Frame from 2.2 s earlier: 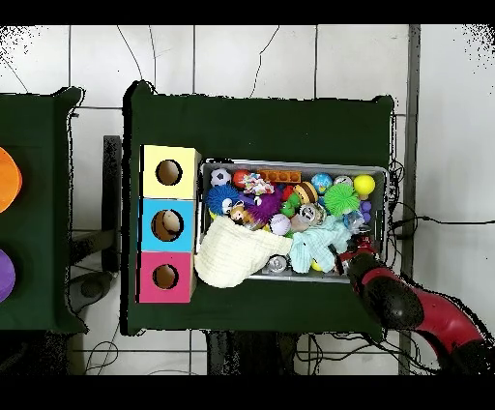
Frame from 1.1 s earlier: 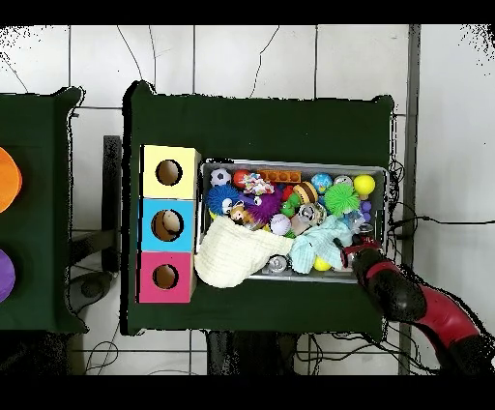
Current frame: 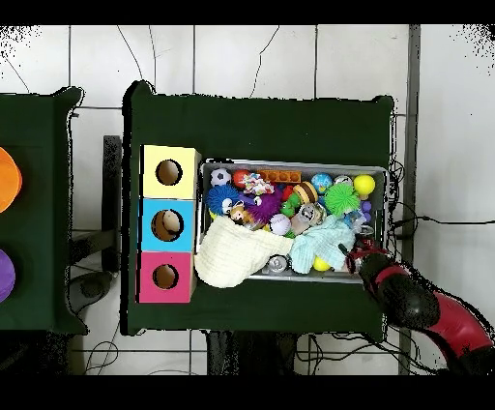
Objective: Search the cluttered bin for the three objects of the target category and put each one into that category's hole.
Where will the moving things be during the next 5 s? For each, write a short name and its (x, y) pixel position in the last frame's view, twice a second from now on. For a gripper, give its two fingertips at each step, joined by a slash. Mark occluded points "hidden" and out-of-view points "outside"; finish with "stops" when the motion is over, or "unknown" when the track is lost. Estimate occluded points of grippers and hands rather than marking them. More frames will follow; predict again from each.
robot gripper: (340, 246)/(349, 269) (351, 250)/(357, 273) (347, 248)/(354, 271) (336, 244)/(344, 268) (327, 242)/(337, 264) (323, 239)/(335, 260) (326, 237)/(337, 256) (335, 232)/(345, 253) (350, 230)/(361, 250) (358, 230)/(368, 250) (350, 230)/(361, 250)

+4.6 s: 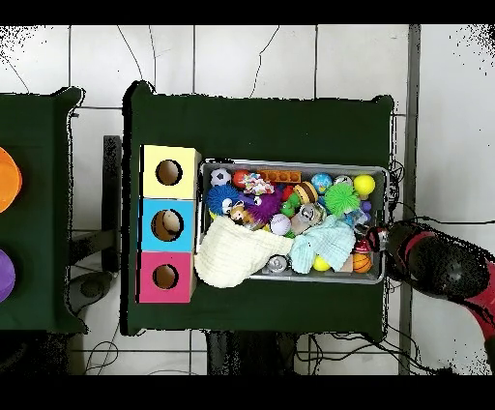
robot gripper: (359, 230)/(369, 250) (346, 230)/(357, 250) (333, 229)/(344, 249) (326, 230)/(338, 249) (338, 228)/(349, 248) (357, 224)/(367, 246) (367, 222)/(376, 244) (371, 213)/(378, 236) (373, 199)/(378, 224) stops

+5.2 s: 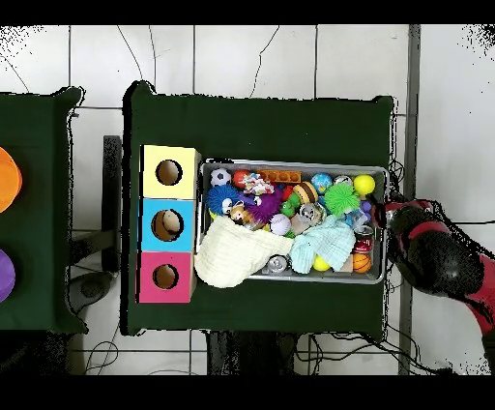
robot gripper: (370, 198)/(375, 224) (349, 203)/(356, 228) (337, 206)/(345, 228) (335, 205)/(343, 228) (340, 208)/(348, 229) (347, 211)/(355, 233) (348, 214)/(355, 235) (346, 216)/(353, 235) (346, 217)/(353, 235) (348, 216)/(355, 234) (349, 214)/(356, 232)

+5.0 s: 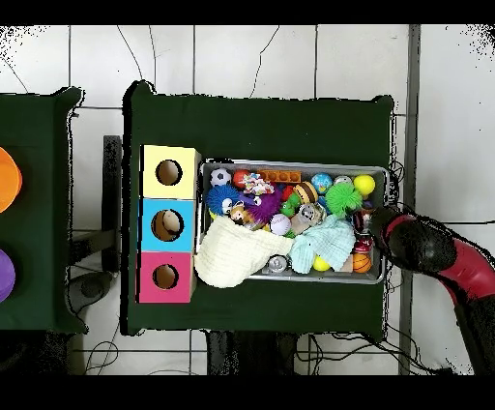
green spiky ball: (343, 198) (343, 198) (343, 198) (343, 198) (345, 200) (351, 204) (360, 205) (358, 209) (341, 221) (326, 231) (301, 245)
robot gripper: (349, 214)/(356, 232) (348, 210)/(355, 228) (348, 212)/(355, 227) (348, 214)/(354, 227) (350, 216)/(356, 227) (358, 216)/(363, 229) (367, 216)/(370, 230) (361, 220)/(364, 234) (343, 234)/(346, 249) (319, 243)/(321, 259) (295, 262)/(299, 277)

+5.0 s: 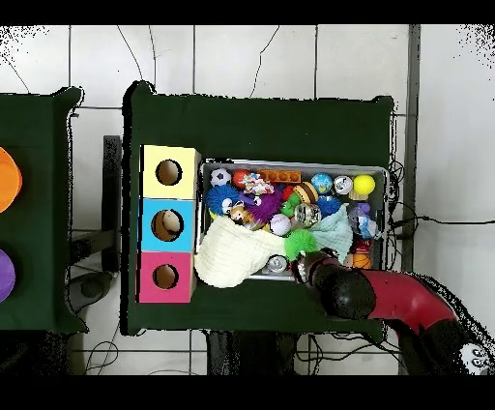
green spiky ball: (301, 245) (293, 253) (295, 261) stops
robot gripper: (295, 262)/(299, 277) (284, 269)/(289, 284) (291, 269)/(294, 286) (299, 266)/(302, 287) (319, 261)/(325, 282) (328, 251)/(335, 272) (327, 244)/(336, 265) (336, 241)/(345, 261) (347, 228)/(355, 248) (354, 216)/(361, 237) (353, 210)/(359, 234)

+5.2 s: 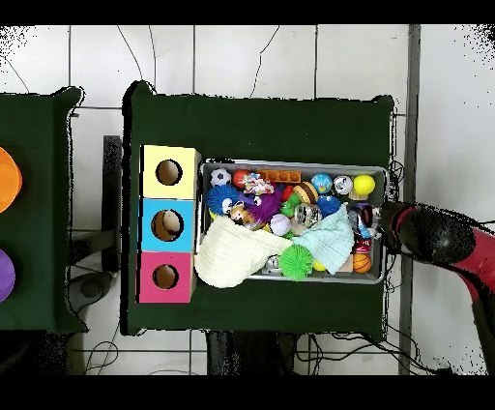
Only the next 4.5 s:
robot gripper: (352, 207)/(358, 233) (347, 205)/(353, 229) (342, 205)/(348, 225) (340, 203)/(345, 221) (340, 197)/(345, 214) (340, 190)/(345, 207) (344, 184)/(349, 202) (347, 173)/(353, 187) (346, 173)/(353, 181) (360, 185)/(367, 200)

